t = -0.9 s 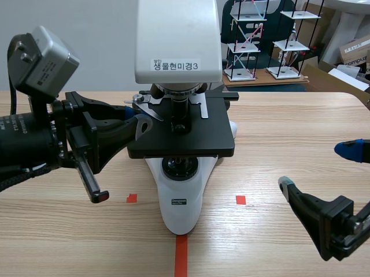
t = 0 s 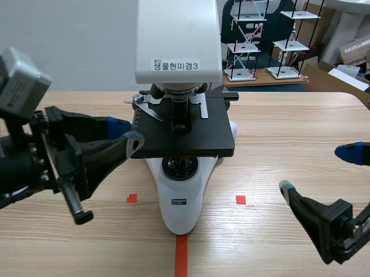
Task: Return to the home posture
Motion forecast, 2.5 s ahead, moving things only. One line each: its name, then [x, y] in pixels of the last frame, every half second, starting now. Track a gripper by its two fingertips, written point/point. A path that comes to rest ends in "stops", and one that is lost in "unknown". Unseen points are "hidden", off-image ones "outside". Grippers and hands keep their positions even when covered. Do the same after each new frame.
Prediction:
left gripper: [131, 127]/[141, 136] [103, 125]/[126, 153] [76, 124]/[111, 170] [54, 122]/[100, 183] stops

